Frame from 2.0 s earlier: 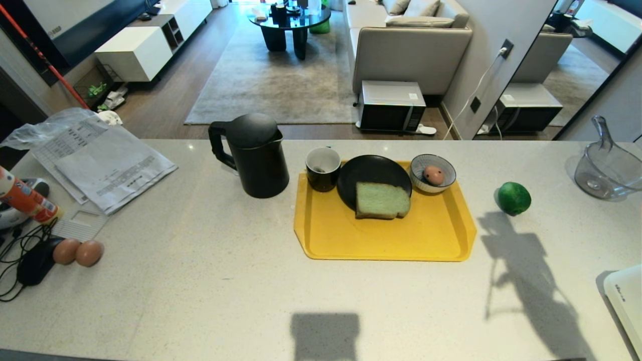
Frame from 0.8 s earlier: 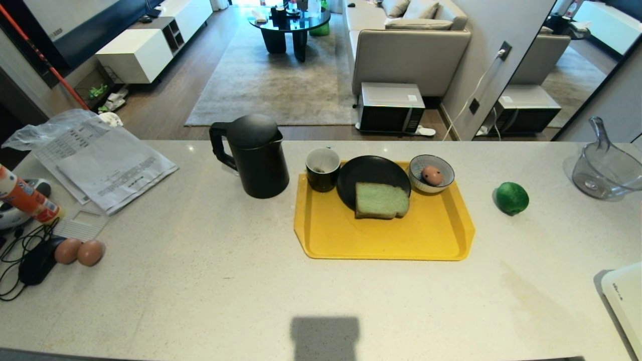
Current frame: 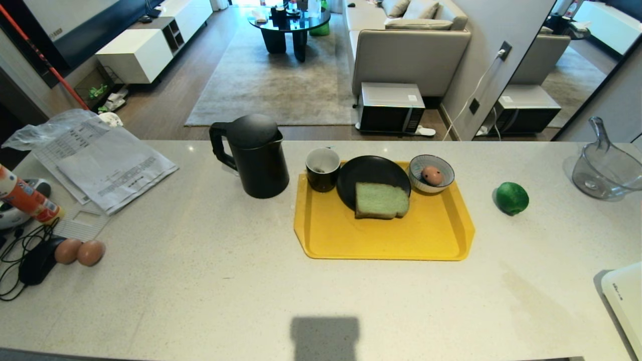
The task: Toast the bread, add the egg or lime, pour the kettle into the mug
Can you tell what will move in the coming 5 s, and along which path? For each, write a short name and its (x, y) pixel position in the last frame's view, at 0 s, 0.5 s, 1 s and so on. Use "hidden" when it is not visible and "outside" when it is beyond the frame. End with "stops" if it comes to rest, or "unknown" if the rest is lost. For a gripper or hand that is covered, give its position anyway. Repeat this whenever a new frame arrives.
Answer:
robot's left gripper: outside outside outside outside outside outside outside outside outside outside (3, 191)

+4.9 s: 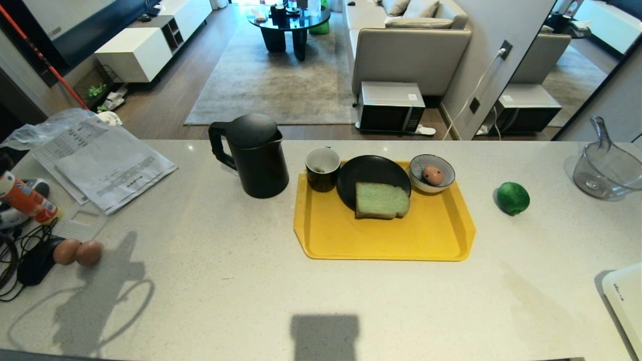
robot's left gripper: outside (17, 203) (33, 210) (38, 201) (42, 204) (58, 202) (76, 182) (100, 161) (109, 147) (107, 141) (130, 160)

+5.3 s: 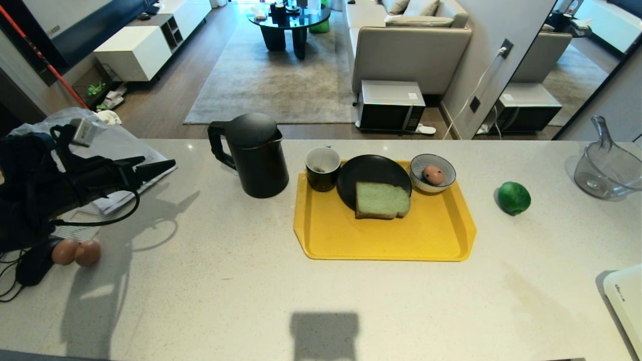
robot's left gripper: (144, 163) (156, 167) (167, 159) (179, 157) (190, 153) (195, 148) (197, 146) (197, 146) (198, 145) stops

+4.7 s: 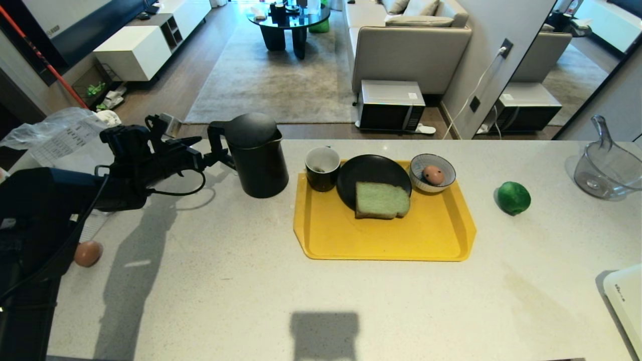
robot's left gripper: (202, 144) (203, 146) (204, 147) (201, 144) (200, 143) (199, 139) (198, 137) (198, 134) (196, 133) (191, 127) (186, 123)

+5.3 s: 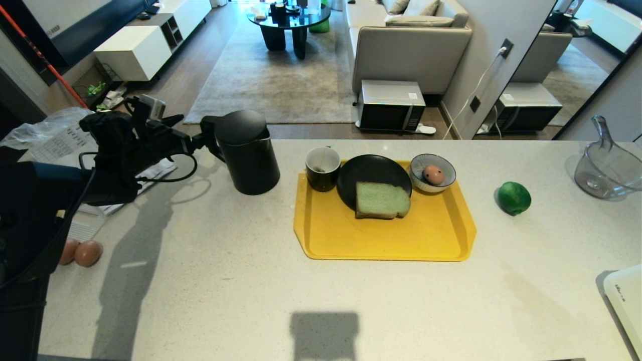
black electric kettle: (245, 150) (246, 150) (246, 150) (246, 150) (244, 147) (238, 137) (238, 135) (238, 135) (238, 135) (237, 138) (236, 143)

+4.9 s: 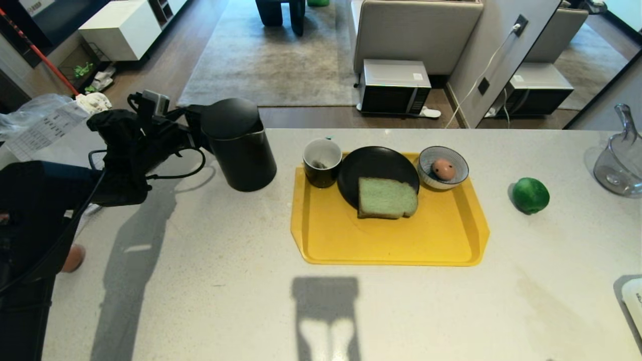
black electric kettle: (236, 142) (235, 145) (235, 146) (235, 146) (235, 146) (236, 140) (238, 135) (234, 120) (230, 84) (224, 49) (213, 36)
robot's left gripper: (192, 119) (195, 119) (198, 118) (198, 118) (200, 120) (206, 120) (206, 112) (199, 88) (189, 47) outside outside

